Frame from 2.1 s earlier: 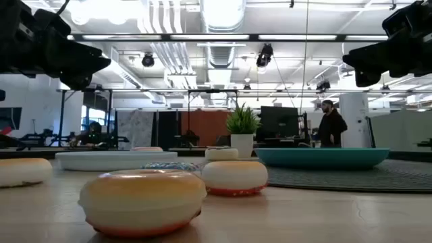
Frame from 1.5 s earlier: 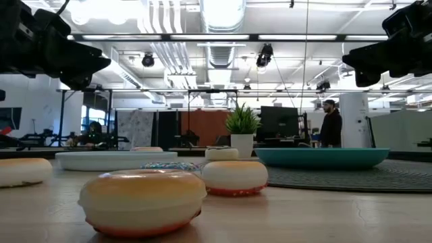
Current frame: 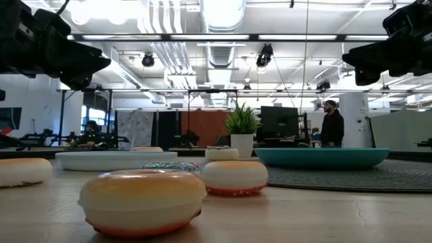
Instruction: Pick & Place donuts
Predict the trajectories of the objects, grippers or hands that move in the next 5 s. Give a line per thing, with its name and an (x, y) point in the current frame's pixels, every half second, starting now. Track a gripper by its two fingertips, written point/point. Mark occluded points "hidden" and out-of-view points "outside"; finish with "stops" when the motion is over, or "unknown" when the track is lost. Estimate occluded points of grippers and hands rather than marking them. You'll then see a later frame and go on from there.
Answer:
robot's right gripper: (349, 54)/(344, 57) (343, 39)/(341, 46) (333, 30)/(331, 36) (402, 62)/(403, 72) outside outside outside outside (347, 124)/(347, 124) (357, 145)/(354, 146) (333, 94)/(330, 103)

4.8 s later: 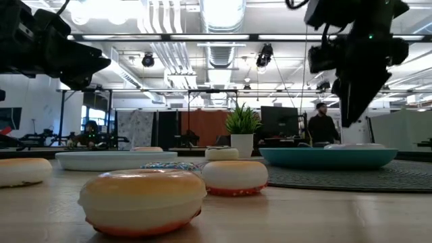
cream donut with chocolate drizzle: (221, 155) (221, 155) (221, 155) (223, 155) (226, 155) (227, 154) (224, 154) (224, 154) (228, 152) (250, 123) (292, 129)
robot's right gripper: (351, 121)/(346, 126) (284, 92)/(287, 100) (227, 122)/(224, 119) (215, 143)/(213, 142) (221, 142)/(222, 140) (227, 151)/(227, 148) (219, 143)/(219, 140) (223, 154)/(222, 149) (229, 158)/(228, 154) (239, 117)/(240, 117) (310, 120)/(310, 121)

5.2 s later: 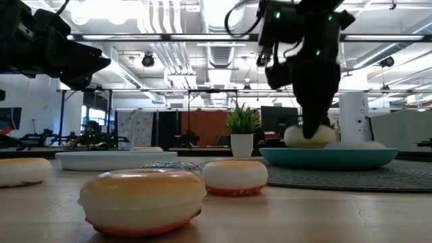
teal plate: (329, 158) (340, 158) (340, 158) (336, 158) (334, 158) (337, 158) (342, 157) stops
lavender frosted donut: (354, 150) (357, 147) (363, 151) (360, 151) (358, 151) (362, 151) (367, 151) stops
cream donut with chocolate drizzle: (310, 137) (303, 146) (301, 150) (299, 150) (299, 150) (306, 148) (316, 146) (317, 151) stops
robot's left gripper: (105, 67)/(99, 61) (105, 67)/(99, 61) (105, 67)/(99, 61) (105, 67)/(99, 61) (105, 67)/(99, 61) (105, 67)/(99, 61) (105, 67)/(99, 61) (105, 67)/(99, 61) (106, 67)/(100, 61) (110, 55)/(108, 43) (106, 93)/(110, 84)
robot's right gripper: (308, 140)/(309, 140) (306, 135)/(307, 136) (311, 130)/(315, 128) (306, 140)/(316, 140) (294, 152)/(305, 153) (317, 148)/(320, 148) (316, 140)/(321, 140) (268, 107)/(272, 115) (228, 103)/(229, 107) (236, 107)/(238, 111) (237, 108)/(239, 112)

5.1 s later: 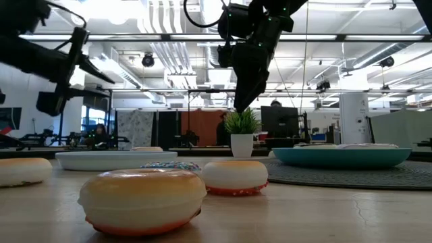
pink donut with white drizzle: (146, 153) (146, 153) (146, 153) (146, 153) (148, 153) (153, 149) (166, 126) (178, 102) (187, 98) (195, 99) (233, 105)
robot's left gripper: (107, 94)/(112, 85) (124, 110)/(130, 105) (125, 126)/(131, 122) (129, 141)/(139, 136) (137, 146)/(144, 143) (143, 149)/(143, 149) (160, 110)/(160, 110) (173, 96)/(173, 96) (180, 89)/(180, 89) (181, 88)/(183, 85) (162, 97)/(167, 89)
robot's right gripper: (237, 108)/(239, 112) (238, 108)/(240, 113) (244, 111)/(246, 116) (247, 115)/(248, 119) (243, 115)/(246, 119) (232, 124)/(242, 132) (211, 106)/(221, 120) (192, 80)/(200, 98) (192, 81)/(201, 101) (194, 85)/(199, 97) (222, 96)/(223, 97)

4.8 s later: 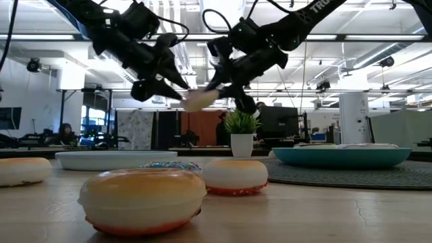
teal plate: (342, 157) (342, 157) (342, 157) (342, 157) (349, 157) stops
lavender frosted donut: (367, 151) (367, 151) (367, 151) (367, 151) (375, 151) stops
pink donut with white drizzle: (200, 100) (282, 113) (315, 127) (321, 138) (323, 132) (331, 138) (333, 141) stops
small cream pastry: (279, 155) (279, 155) (279, 155) (279, 155) (279, 155) (279, 155) (279, 155) (279, 155) (279, 155) (279, 155) (264, 150)
robot's left gripper: (176, 94)/(180, 86) (146, 98)/(152, 89) (135, 105)/(141, 95) stops
robot's right gripper: (202, 96)/(204, 99) (289, 99)/(290, 100) (312, 121)/(314, 123) (316, 131)/(323, 139) (323, 127)/(328, 132) (333, 133)/(339, 138) (335, 134)/(340, 138) (279, 114)/(284, 117) (280, 141)/(276, 139) (279, 150)/(277, 148) (284, 160)/(282, 158)

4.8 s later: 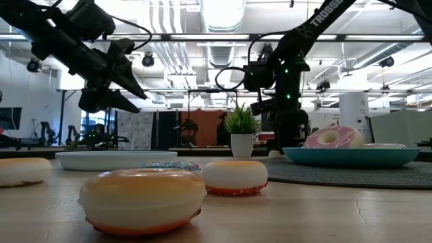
small cream pastry: (279, 155) (241, 144) (203, 133) (165, 123) (151, 136) (138, 148) (130, 156) stops
golden donut with dark icing: (15, 172) (15, 172) (15, 172) (15, 172) (15, 172) (15, 172) (15, 172) (15, 172) (15, 172) (19, 172) (26, 172)
robot's left gripper: (136, 103)/(142, 93) (136, 104)/(142, 94) (128, 107)/(135, 97) (95, 106)/(101, 96) (84, 109)/(90, 100) (78, 109)/(81, 99) (39, 94)/(31, 76) (33, 88)/(22, 79) (5, 103)/outside outside (16, 140)/outside
robot's right gripper: (282, 155)/(279, 152) (279, 157)/(278, 156) (237, 124)/(237, 124) (163, 119)/(163, 119) (148, 135)/(150, 138) (160, 114)/(162, 119) (194, 119)/(195, 124) (239, 100)/(237, 104) (260, 102)/(255, 105) (252, 103)/(249, 107) (252, 104)/(250, 108)

